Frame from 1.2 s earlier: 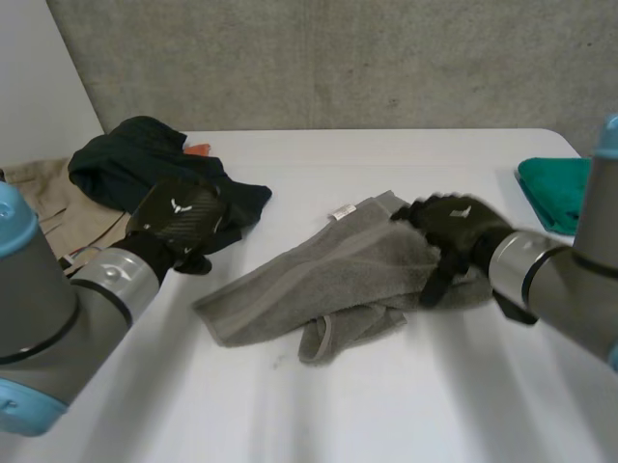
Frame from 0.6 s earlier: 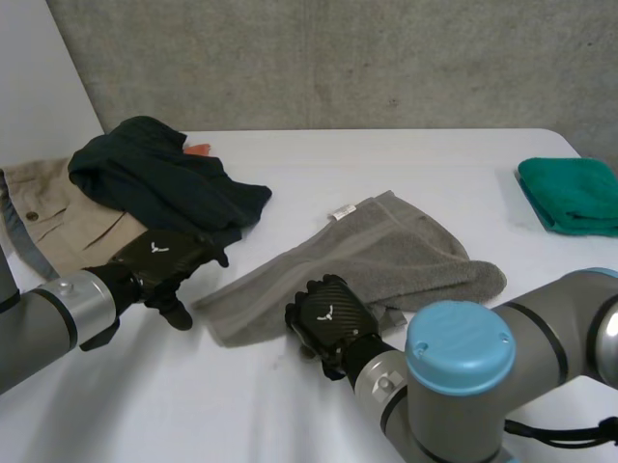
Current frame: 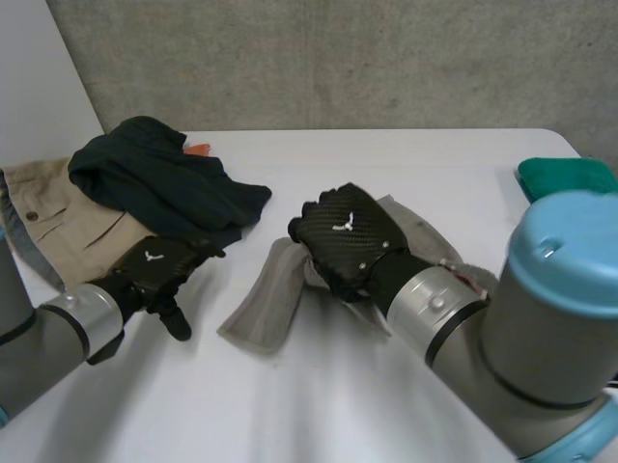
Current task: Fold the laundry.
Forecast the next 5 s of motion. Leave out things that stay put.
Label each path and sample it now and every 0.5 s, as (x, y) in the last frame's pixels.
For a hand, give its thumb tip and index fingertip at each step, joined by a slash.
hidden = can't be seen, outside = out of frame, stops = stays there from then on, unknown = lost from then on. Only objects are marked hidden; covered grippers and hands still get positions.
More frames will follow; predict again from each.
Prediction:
gray towel: (354, 274) (349, 300) (346, 307) (349, 292) (345, 266) (349, 237) (352, 208) (349, 229) (343, 234) (340, 235) (337, 235)
left robot hand: (183, 336)/(223, 255) (210, 370)/(240, 280) (209, 362)/(228, 292) (206, 303)/(214, 273) (174, 248)/(177, 229) (203, 242)/(192, 224) (233, 236)/(206, 219) (198, 250)/(199, 230) (181, 243)/(188, 223) (173, 240)/(180, 219) (166, 238)/(174, 217)
right robot hand: (319, 271)/(296, 241) (323, 248)/(306, 228) (330, 256)/(314, 238) (394, 245)/(377, 229) (483, 244)/(464, 232) (492, 246)/(476, 230) (501, 247)/(489, 229) (531, 267)/(487, 213) (478, 253)/(439, 212) (460, 254)/(425, 218) (456, 261)/(422, 223)

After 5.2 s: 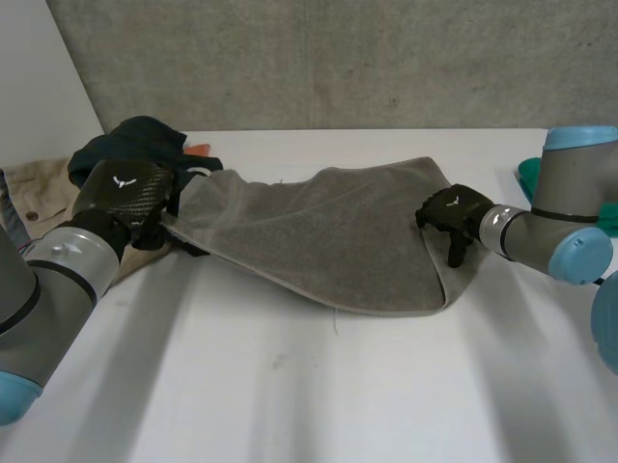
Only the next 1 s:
gray towel: (336, 235) (349, 245) (362, 254)
left robot hand: (163, 237)/(172, 216) (171, 226)/(182, 204) (179, 214)/(192, 191)
right robot hand: (454, 263)/(421, 225) (507, 242)/(479, 210) (559, 220)/(536, 196)

